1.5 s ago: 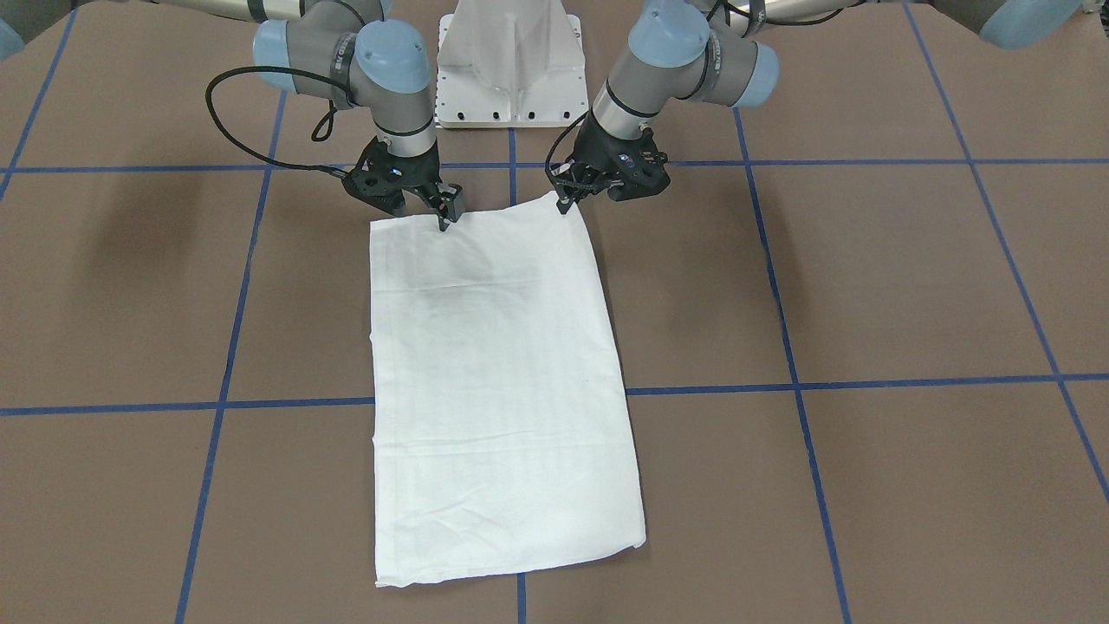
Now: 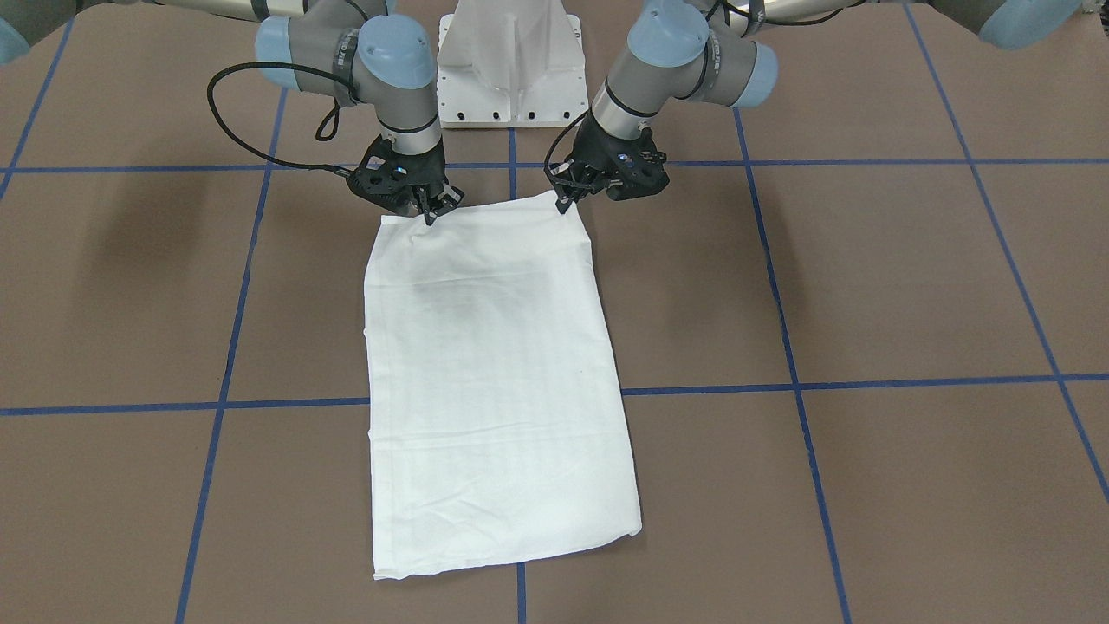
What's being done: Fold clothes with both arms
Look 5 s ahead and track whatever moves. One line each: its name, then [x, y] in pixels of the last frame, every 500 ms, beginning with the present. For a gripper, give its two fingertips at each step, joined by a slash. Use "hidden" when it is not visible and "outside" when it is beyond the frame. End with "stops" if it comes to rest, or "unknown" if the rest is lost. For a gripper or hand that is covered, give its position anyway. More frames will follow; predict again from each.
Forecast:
white cloth: [494, 393] [502, 348] [511, 302] [520, 257] [520, 257] [523, 276] [526, 294] [527, 310] [529, 324] stops
robot's left gripper: [562, 210]/[559, 210] [563, 199]/[560, 199] [568, 137]/[566, 137] [570, 74]/[567, 74] [577, 92]/[574, 92] [590, 153]/[587, 153] [601, 198]/[599, 199] [604, 250]/[601, 250] [615, 296]/[612, 297] [617, 308]/[613, 309] [656, 306]/[607, 317]
robot's right gripper: [430, 221]/[428, 220] [437, 210]/[435, 209] [457, 151]/[454, 150] [463, 94]/[461, 93] [456, 128]/[454, 128] [456, 180]/[453, 180] [470, 221]/[467, 220] [473, 258]/[470, 257] [478, 295]/[475, 294] [488, 323]/[475, 317] [499, 342]/[446, 315]

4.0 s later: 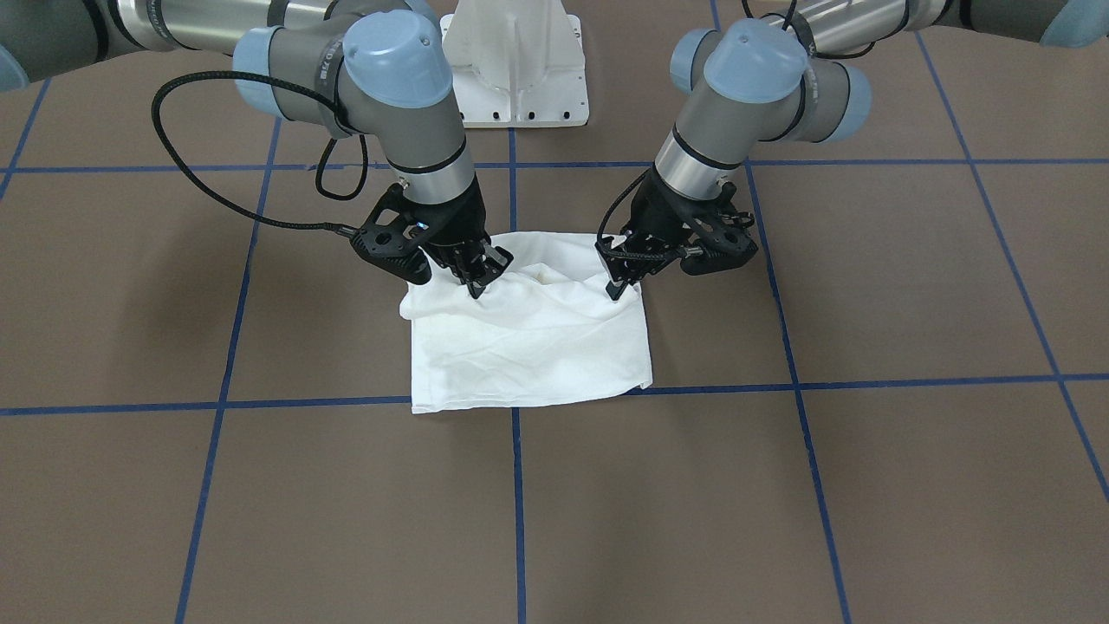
robot's left gripper: [615, 295]/[612, 295] [617, 308]/[613, 309] [653, 307]/[607, 317] [689, 310]/[637, 324] [735, 306]/[681, 315] [742, 300]/[688, 308] stops
robot's right gripper: [477, 293]/[475, 292] [487, 321]/[476, 316] [498, 342]/[447, 315] [490, 355]/[433, 328] [479, 392]/[424, 366] [475, 400]/[430, 376] [457, 395]/[444, 387] [452, 386]/[450, 384] [424, 370]/[422, 369] [409, 374]/[407, 372] [409, 400]/[371, 377]

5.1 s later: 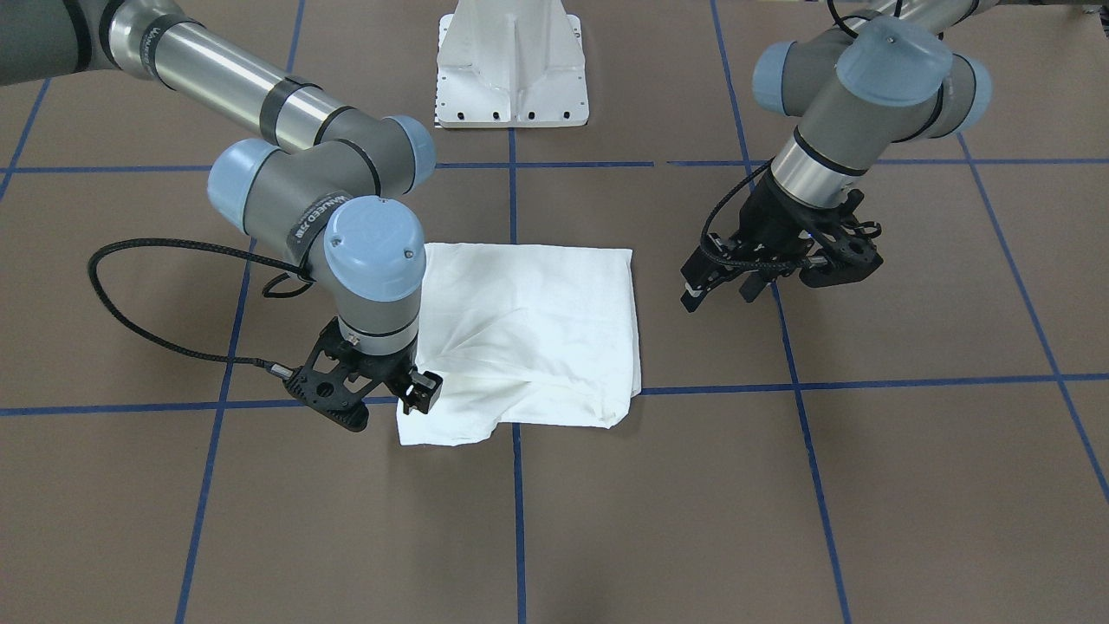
robot's left gripper: [742, 299]/[688, 307] [818, 306]/[762, 311] [1040, 288]/[975, 285] outside outside outside outside stops
robot's right gripper: [406, 405]/[362, 380] [295, 434]/[220, 411] [2, 388]/outside outside outside outside outside outside outside stops

